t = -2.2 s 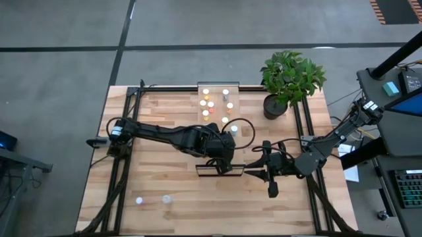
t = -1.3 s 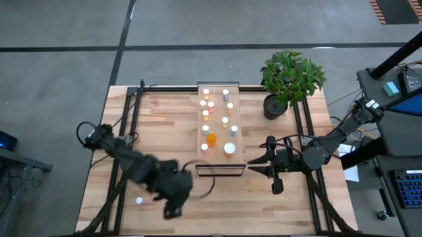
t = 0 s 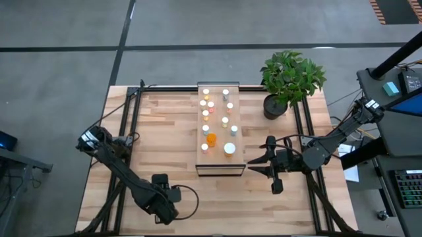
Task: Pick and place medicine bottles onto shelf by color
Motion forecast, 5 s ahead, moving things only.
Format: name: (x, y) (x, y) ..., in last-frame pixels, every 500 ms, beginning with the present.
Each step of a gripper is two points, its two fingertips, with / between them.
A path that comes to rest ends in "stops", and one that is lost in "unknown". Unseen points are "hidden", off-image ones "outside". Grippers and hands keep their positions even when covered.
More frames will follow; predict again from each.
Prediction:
robot's left gripper: (166, 194)/(167, 206) (166, 195)/(166, 204) (165, 202)/(165, 208) (175, 180)/(176, 186) (184, 123)/(185, 128) (196, 117)/(197, 123) (201, 119)/(201, 124) (203, 117)/(203, 125) (197, 116)/(198, 123) (181, 159)/(184, 165) (144, 191)/(150, 197)
robot's right gripper: (248, 167)/(248, 164) (248, 167)/(248, 164) (248, 167)/(248, 164) (248, 166)/(247, 163) (247, 160)/(247, 157) (247, 155)/(248, 152) (248, 154)/(248, 151) (248, 152)/(248, 150) (248, 153)/(248, 150) (247, 155)/(247, 152) (244, 159)/(244, 157)

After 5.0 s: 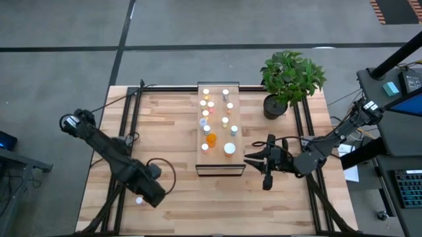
robot's left gripper: (144, 191)/(150, 197) (134, 197)/(143, 204) (132, 200)/(139, 206) (135, 198)/(140, 203) (136, 200)/(139, 202) (155, 206)/(157, 210) (163, 170)/(164, 174) (181, 144)/(182, 149) (196, 132)/(196, 137) (200, 133)/(200, 139) (202, 133)/(202, 140)

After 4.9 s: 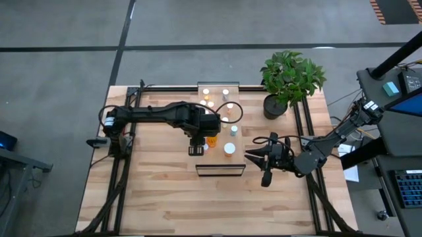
robot's left gripper: (202, 133)/(202, 140) (197, 130)/(198, 137) (212, 129)/(212, 136) (213, 136)/(212, 143) (179, 137)/(179, 137) (166, 135)/(166, 135) (154, 130)/(154, 130) (147, 124)/(147, 124) (157, 131)/(157, 131) (165, 138)/(165, 138) (166, 138)/(166, 138)
robot's right gripper: (245, 155)/(245, 152) (245, 155)/(245, 152) (244, 158)/(244, 156) (231, 138)/(231, 137) (247, 128)/(247, 128) (259, 116)/(259, 116) (272, 117)/(272, 117) (279, 115)/(279, 115) (269, 124)/(269, 124) (265, 130)/(265, 130) (265, 130)/(265, 130)

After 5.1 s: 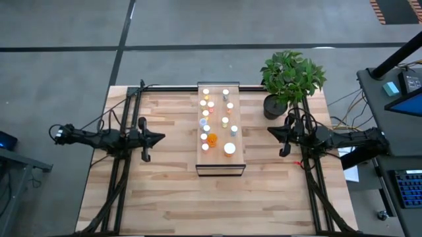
robot's right gripper: (265, 130)/(265, 130) (265, 130)/(265, 130) (265, 130)/(265, 130) (265, 130)/(265, 130) (265, 130)/(265, 130) (265, 130)/(265, 130) (265, 130)/(265, 130) (265, 130)/(265, 130) (266, 142)/(266, 142) stops

